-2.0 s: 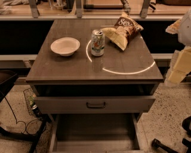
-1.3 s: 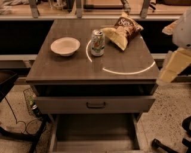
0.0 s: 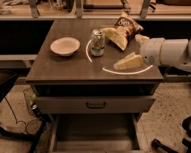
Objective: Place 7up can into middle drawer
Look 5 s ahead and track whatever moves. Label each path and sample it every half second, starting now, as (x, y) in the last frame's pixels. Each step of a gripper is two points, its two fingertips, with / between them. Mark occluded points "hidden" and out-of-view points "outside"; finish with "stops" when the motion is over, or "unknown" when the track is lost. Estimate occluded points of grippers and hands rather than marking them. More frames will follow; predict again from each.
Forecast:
silver 7up can: (98, 43) (98, 43) (98, 43) (98, 43) (98, 43) (98, 43) (98, 43) (97, 42) (97, 40) (96, 41) (97, 39)
robot gripper with yellow fingers: (115, 67)/(136, 36) (111, 65)/(131, 36) (106, 62)/(126, 35) (101, 60)/(121, 34) (96, 57)/(115, 34) (95, 54)/(113, 31) (93, 49)/(107, 32) (93, 46)/(104, 34) (93, 44)/(101, 36) (92, 45)/(100, 36) (92, 43)/(101, 34)

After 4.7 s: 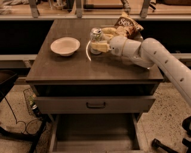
silver 7up can: (96, 41) (98, 38) (102, 42) (108, 53) (119, 77) (131, 101) (133, 111) (135, 118) (137, 129) (131, 137) (129, 140)
robot gripper with yellow fingers: (91, 45)/(100, 36) (93, 42)/(102, 33) (96, 47)/(106, 36) (101, 61)/(111, 47) (113, 87)/(123, 69) (125, 112)/(136, 92) (128, 122)/(138, 103) (131, 128)/(139, 110) (134, 138)/(141, 119) (129, 146)/(131, 127) (126, 149)/(127, 130)

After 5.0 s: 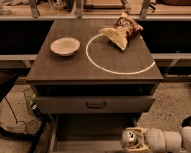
silver 7up can: (129, 140) (115, 138) (108, 135) (105, 132) (101, 128) (96, 132) (90, 133) (86, 134) stops
robot gripper with yellow fingers: (126, 149)/(127, 130) (113, 147)/(114, 129) (106, 144)/(108, 127) (102, 141)/(104, 124) (98, 137)/(101, 122) (94, 140)/(96, 125) (88, 142)/(90, 127) (84, 143)/(85, 128) (82, 143)/(83, 128) stops

